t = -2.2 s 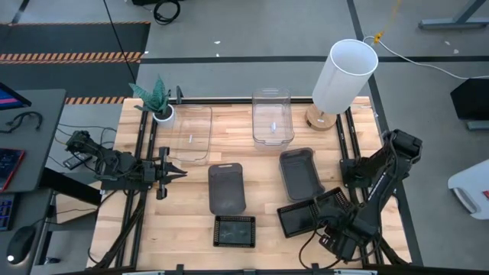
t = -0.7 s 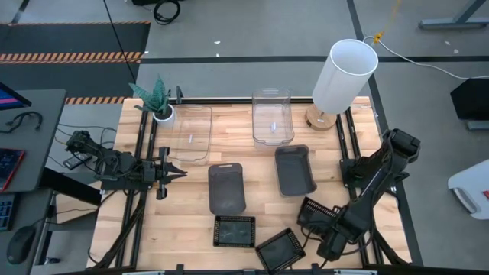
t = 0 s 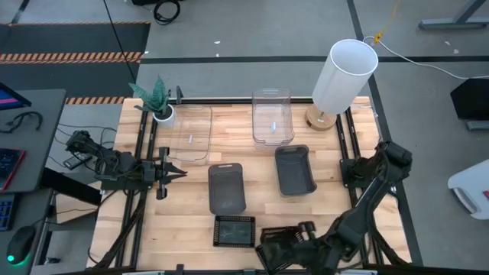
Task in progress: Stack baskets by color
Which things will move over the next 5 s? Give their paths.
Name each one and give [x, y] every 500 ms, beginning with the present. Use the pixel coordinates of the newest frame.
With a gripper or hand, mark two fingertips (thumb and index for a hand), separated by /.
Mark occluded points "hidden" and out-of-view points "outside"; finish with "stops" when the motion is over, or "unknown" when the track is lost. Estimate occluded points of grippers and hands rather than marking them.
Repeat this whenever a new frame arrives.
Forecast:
black perforated basket: [282, 243] [286, 235] [290, 228] stops
black perforated basket: [280, 251] [285, 240] [290, 229] stops
smoky gray plastic bin: [227, 189] [227, 189] [227, 189] [227, 189] [227, 189] [227, 189] [227, 189] [227, 189] [226, 187] [227, 182] [228, 176]
robot's right gripper: [303, 259]/[303, 258] [303, 250]/[303, 250] [314, 234]/[313, 232] [310, 243]/[308, 236] [263, 241]/[263, 234] [238, 215]/[237, 209] [227, 216]/[225, 207] [220, 221]/[218, 209] [220, 216]/[218, 205] [221, 210]/[219, 200] [224, 203]/[223, 198]

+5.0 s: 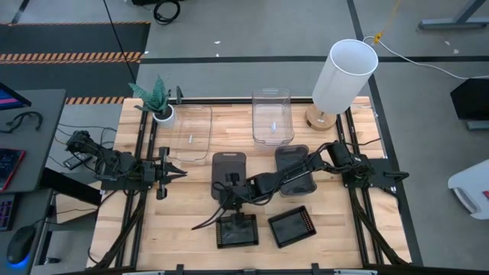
smoky gray plastic bin: [228, 176] [228, 176] [249, 168] [282, 169] [297, 171] [295, 170] [288, 170] [286, 168] [289, 171] stops
robot's right gripper: [224, 203]/[223, 198] [226, 202]/[226, 202] [243, 197]/[243, 197] [283, 200]/[283, 200] [299, 196]/[299, 196] [296, 194]/[296, 194] [290, 197]/[290, 197] [288, 194]/[288, 194] [286, 198]/[286, 194] [283, 198]/[282, 191] [283, 199]/[281, 192]

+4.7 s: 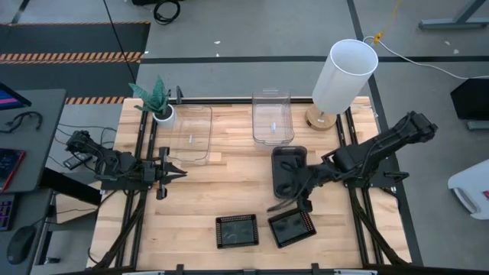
clear plastic bin: [191, 134] [191, 134] [191, 134] [191, 134] [191, 134] [191, 134] [191, 134] [191, 134] [189, 135] [195, 130] [218, 117]
robot's left gripper: [187, 174]/[187, 175] [187, 174]/[187, 175] [187, 174]/[187, 175] [186, 173]/[186, 174] [184, 163]/[184, 163] [184, 152]/[185, 156] [189, 159]/[191, 164] [191, 159]/[192, 165] [190, 162]/[191, 167] [198, 163]/[198, 163] [227, 139]/[227, 139]
robot's right gripper: [283, 196]/[282, 189] [284, 190]/[282, 183] [297, 170]/[295, 163] [305, 167]/[303, 160] [305, 167]/[303, 160] [302, 171]/[300, 164] stops

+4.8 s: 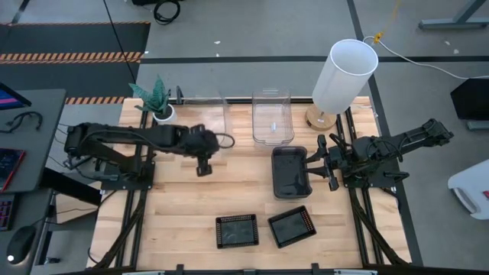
clear plastic bin: [206, 122] [235, 110] [264, 98] [266, 102] [267, 105] [268, 108] [268, 110] [264, 110] [257, 114] stops
clear plastic bin: [273, 118] [273, 118] [273, 118] [273, 118] [273, 118] [272, 119] [271, 120] [267, 121] [258, 122] stops
robot's left gripper: [214, 153]/[214, 153] [247, 125]/[247, 125] [271, 130]/[271, 130] [277, 129]/[277, 129] [270, 136]/[270, 136] [269, 134]/[269, 138] [266, 137]/[266, 140] [259, 135]/[259, 135] [251, 139]/[251, 139] [250, 134]/[250, 143] [246, 181]/[245, 189]
robot's right gripper: [302, 171]/[300, 164] [297, 170]/[296, 163] [302, 175]/[300, 168] [303, 176]/[301, 169] [303, 176]/[301, 170] [303, 176]/[301, 170] [303, 176]/[301, 170] [303, 176]/[301, 170] [303, 176]/[301, 170] [302, 177]/[300, 170] [302, 181]/[300, 174]

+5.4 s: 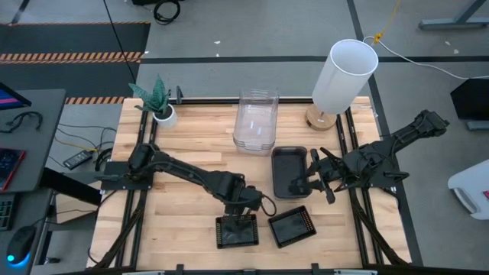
black perforated basket: [292, 226] [292, 226] [292, 226] [292, 226] [292, 226] [291, 226] [287, 227] [271, 232] stops
black perforated basket: [292, 227] [292, 227] [292, 227] [292, 227] [292, 227] [291, 226] [287, 227] [271, 232] stops
black perforated basket: [237, 231] [237, 231] [237, 231] [246, 232] [278, 227] [284, 225] [282, 226] [269, 233] stops
robot's left gripper: [237, 200]/[236, 207] [235, 210]/[235, 221] [231, 215]/[232, 223] [242, 220]/[242, 220] [275, 214]/[275, 214] [283, 213]/[283, 213] [278, 214]/[278, 214] [265, 222]/[265, 222] [263, 211]/[263, 221] [260, 209]/[259, 217] [256, 198]/[254, 205]
robot's right gripper: [298, 186]/[295, 180] [297, 185]/[295, 179] [297, 185]/[295, 179] [297, 186]/[295, 179] [316, 188]/[312, 181] [318, 186]/[315, 179] [319, 185]/[315, 178] [319, 185]/[315, 178] [316, 185]/[313, 177] [316, 182]/[314, 176] [315, 178]/[313, 172]

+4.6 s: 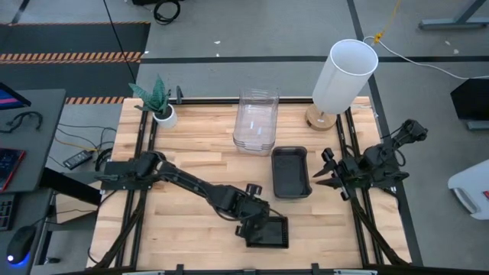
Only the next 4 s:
human hand: outside outside outside outside outside outside outside [0, 264]/[3, 247] [2, 246]/[17, 229]
robot's left gripper: [259, 208]/[257, 216] [254, 196]/[252, 203] [225, 186]/[224, 194] [200, 188]/[197, 195] [195, 190]/[192, 197] [181, 198]/[176, 204] [184, 198]/[181, 204] stops
robot's right gripper: [316, 183]/[313, 177] [314, 175]/[312, 169] stops

